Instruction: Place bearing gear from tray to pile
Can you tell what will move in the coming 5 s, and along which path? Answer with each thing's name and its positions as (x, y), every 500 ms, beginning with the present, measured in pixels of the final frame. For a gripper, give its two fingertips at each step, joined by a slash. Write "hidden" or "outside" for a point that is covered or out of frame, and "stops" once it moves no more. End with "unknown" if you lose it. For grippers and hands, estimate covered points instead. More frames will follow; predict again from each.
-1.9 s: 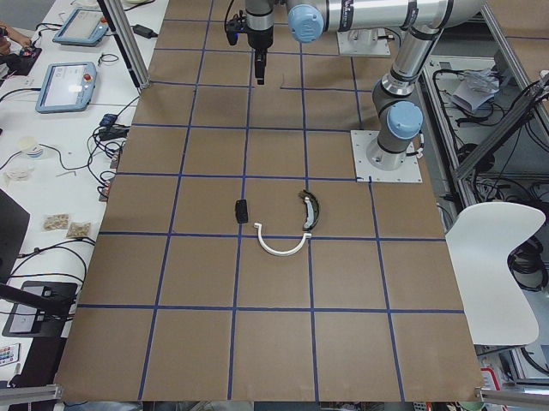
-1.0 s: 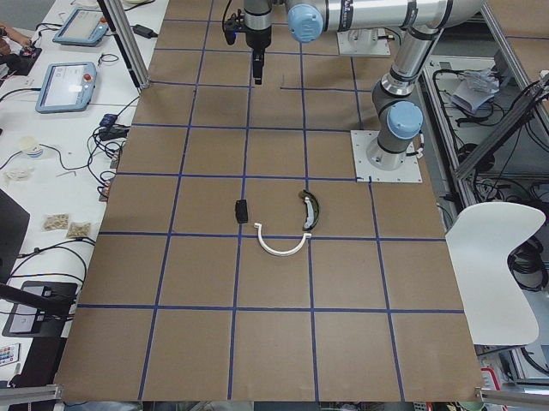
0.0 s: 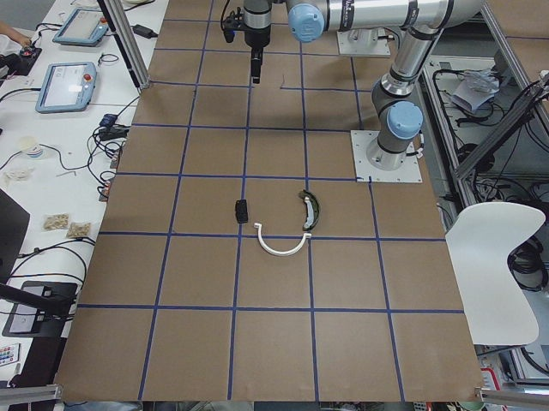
robot's left gripper: (256, 84)/(258, 66) (257, 82)/(258, 64) (257, 82)/(258, 64) (257, 82)/(258, 64) (257, 82)/(258, 65) (255, 83)/(257, 66) (250, 91)/(252, 73) (240, 85)/(243, 70) (242, 88)/(246, 73) (248, 92)/(252, 78) (251, 92)/(256, 79)
robot's right gripper: outside outside outside (255, 43)/(255, 40) (255, 70)/(255, 67) (252, 68)/(253, 59) (252, 21)/(251, 8) outside outside outside outside

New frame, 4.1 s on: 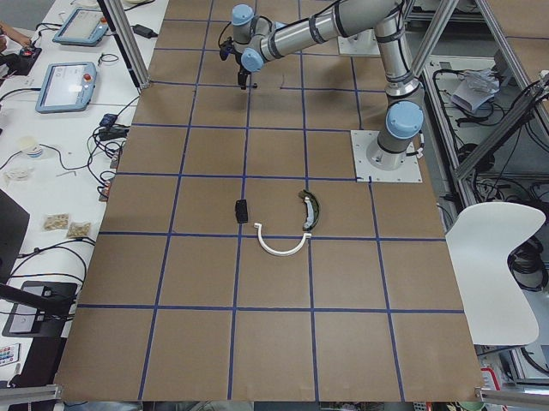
small black bearing gear: (255, 86) (255, 86) (255, 86) (253, 85) (248, 87) (225, 101) (238, 139) (251, 178) (264, 215) (267, 218) (270, 221)
robot's left gripper: (244, 89)/(248, 75) (249, 92)/(254, 78) (252, 93)/(256, 79) (253, 91)/(255, 84) (250, 85)/(251, 82) (225, 104)/(226, 99) (226, 165)/(227, 161) (250, 203)/(251, 197) (267, 216)/(267, 210) (271, 217)/(271, 211) (265, 218)/(266, 199)
robot's right gripper: outside outside outside outside outside outside outside outside outside (249, 48)/(251, 45) (247, 70)/(248, 67)

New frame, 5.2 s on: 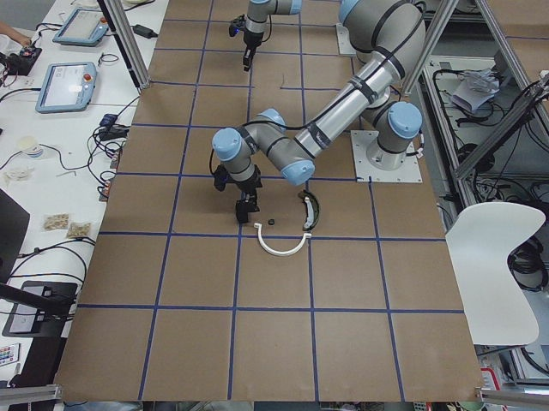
small black bearing gear: (246, 69) (244, 75) (242, 80) (241, 83) (241, 83) (241, 83) (241, 83) (242, 84) (233, 89) (227, 103) (237, 150)
robot's left gripper: (258, 210)/(260, 188) (240, 170)/(243, 150) (227, 123)/(232, 105) (232, 95)/(238, 80) (236, 89)/(243, 76) (240, 89)/(247, 76) (241, 90)/(247, 79) (242, 88)/(245, 83) (239, 84)/(241, 81) (221, 106)/(223, 102) (223, 155)/(225, 150)
robot's right gripper: (247, 71)/(249, 67) (244, 63)/(249, 52) (243, 15)/(247, 2) outside outside outside outside outside outside stops

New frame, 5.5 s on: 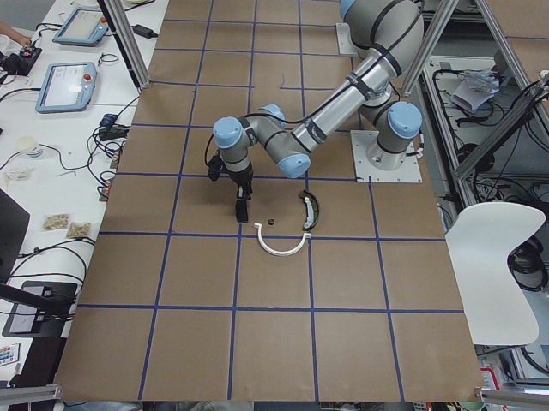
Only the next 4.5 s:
small black bearing gear: (247, 197) (256, 203) (266, 208) (273, 212) stops
robot's left gripper: (250, 199)/(251, 194) (269, 214)/(269, 209) (272, 213)/(273, 208) (274, 214)/(274, 208) (273, 219)/(274, 200) (252, 191)/(254, 168) (233, 116)/(238, 96) (241, 76)/(247, 58) (254, 78)/(260, 61) (257, 81)/(262, 64)

